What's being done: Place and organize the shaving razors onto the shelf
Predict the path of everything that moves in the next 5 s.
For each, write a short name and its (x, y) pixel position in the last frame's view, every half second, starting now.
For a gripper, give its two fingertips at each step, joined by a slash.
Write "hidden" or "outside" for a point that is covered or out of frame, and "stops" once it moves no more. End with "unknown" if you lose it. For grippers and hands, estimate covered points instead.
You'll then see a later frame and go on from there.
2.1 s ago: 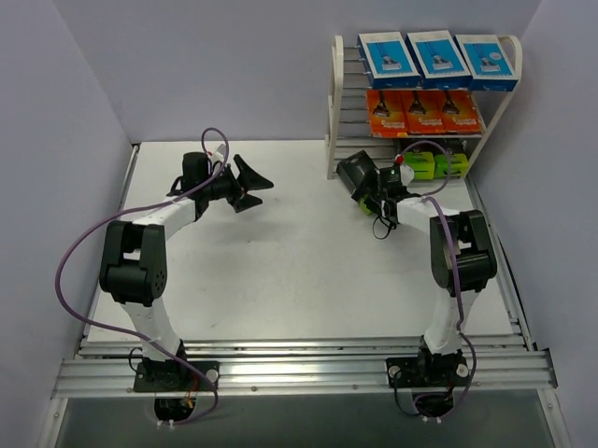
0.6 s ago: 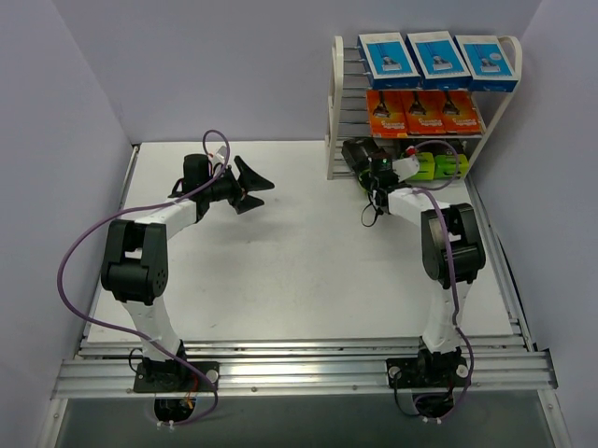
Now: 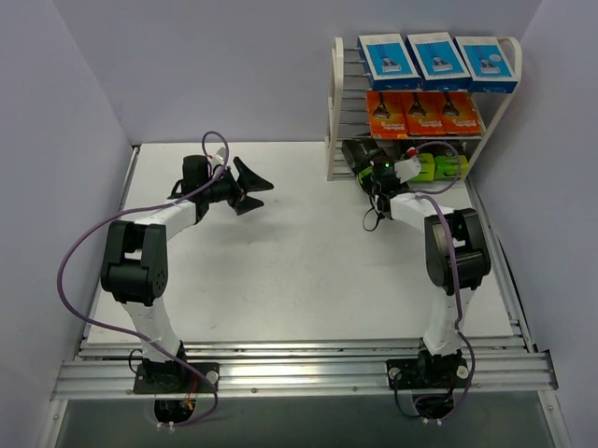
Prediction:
robot's left gripper: (263, 202)/(273, 185) (270, 209)/(284, 195) (318, 182)/(318, 182) (347, 176)/(347, 176) (349, 170)/(349, 170) (351, 171)/(351, 171) (350, 166)/(350, 166) (360, 164)/(360, 164) (357, 175)/(357, 175) (308, 171)/(326, 158) (244, 210)/(273, 198)
robot's right gripper: (359, 167)/(376, 189) (367, 191)/(385, 210) (365, 240)/(384, 251) (366, 251)/(386, 260) (363, 264)/(383, 274) (362, 267)/(381, 277) (361, 268)/(381, 277) (361, 269)/(380, 279) (361, 267)/(382, 278) (366, 241)/(391, 257) (384, 212)/(406, 229)

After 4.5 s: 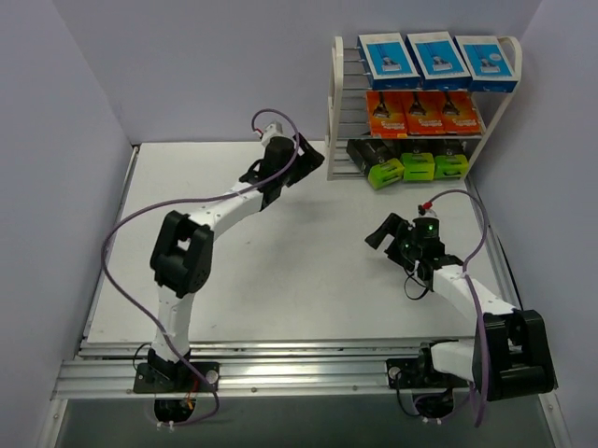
robot's left gripper: (304, 171)/(323, 158) (238, 212)/(266, 201) (201, 197)/(230, 186) (210, 206)/(242, 205) (213, 206)/(246, 208) stops
robot's right gripper: (367, 239)/(392, 255) (386, 208)/(407, 224) (399, 186)/(407, 197) (398, 177)/(403, 187) (391, 176)/(395, 183) (388, 174)/(391, 180) (387, 174)/(390, 182) (387, 174)/(392, 183) (392, 173)/(396, 183) stops

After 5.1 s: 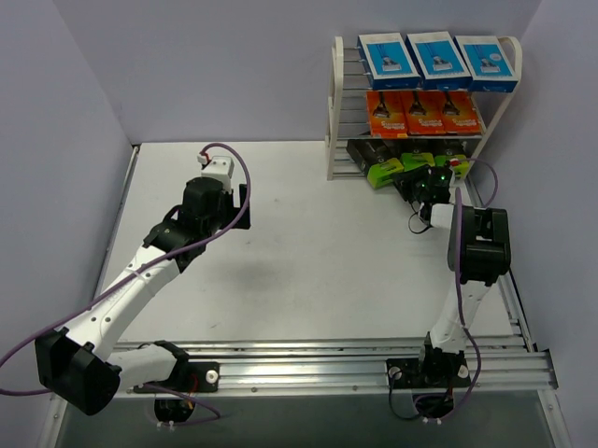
robot's left gripper: (215, 206)/(248, 209) (217, 207)/(249, 210) (218, 207)/(250, 211) (221, 208)/(253, 212) (224, 209)/(256, 214) stops
robot's right gripper: (392, 176)/(394, 182) (389, 178)/(390, 183) (388, 174)/(388, 176) (386, 175)/(387, 177) (390, 178)/(390, 180) (399, 179)/(398, 181) (392, 172)/(391, 175) (387, 172)/(387, 177) (385, 170)/(385, 179) (384, 171)/(384, 183) (381, 175)/(382, 184)

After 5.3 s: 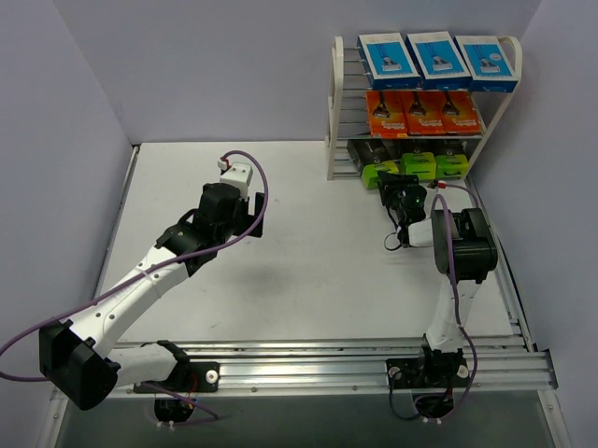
robot's right gripper: (380, 172)/(381, 182) (380, 176)/(381, 184) (381, 177)/(382, 184) (380, 182)/(380, 188) (380, 175)/(380, 181) (379, 175)/(379, 177) (379, 173)/(379, 175) (390, 174)/(389, 176) (388, 169)/(387, 184) (363, 160)/(366, 177) (340, 164)/(341, 169)

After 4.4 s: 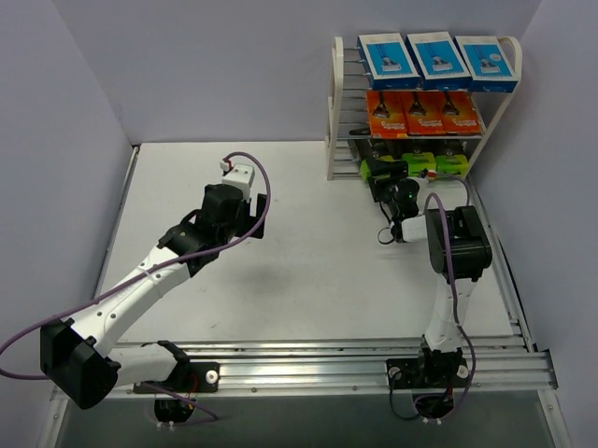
robot's left gripper: (229, 211)/(261, 218) (228, 211)/(261, 218) (230, 212)/(262, 220) (232, 213)/(264, 221) (234, 215)/(267, 224) (236, 216)/(268, 226) (237, 217)/(269, 227) (237, 217)/(268, 227) (234, 216)/(266, 226) (219, 210)/(251, 216) (207, 206)/(240, 210)
robot's right gripper: (368, 160)/(370, 177) (342, 164)/(343, 170) (337, 155)/(338, 159) (345, 153)/(346, 158) (345, 142)/(350, 152) (352, 143)/(357, 154) (355, 143)/(361, 154) (353, 141)/(362, 156) (349, 143)/(362, 158) (361, 152)/(379, 174) (365, 172)/(393, 188)

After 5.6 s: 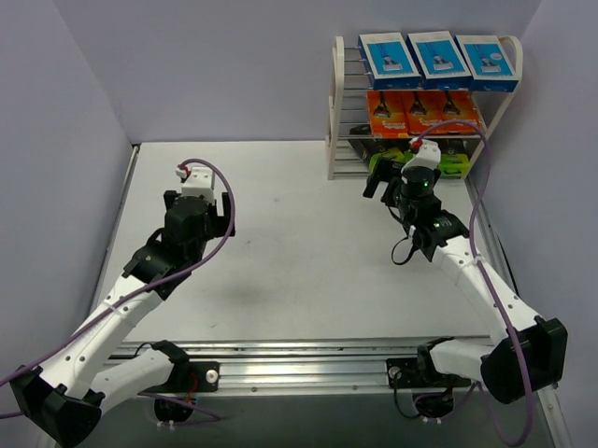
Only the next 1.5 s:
robot's left gripper: (193, 209)/(228, 211) (179, 226)/(215, 225) (183, 229)/(218, 229) (181, 231)/(217, 231)
robot's right gripper: (368, 179)/(405, 187) (377, 206)/(415, 212) (374, 212)/(412, 218) (372, 215)/(410, 220)

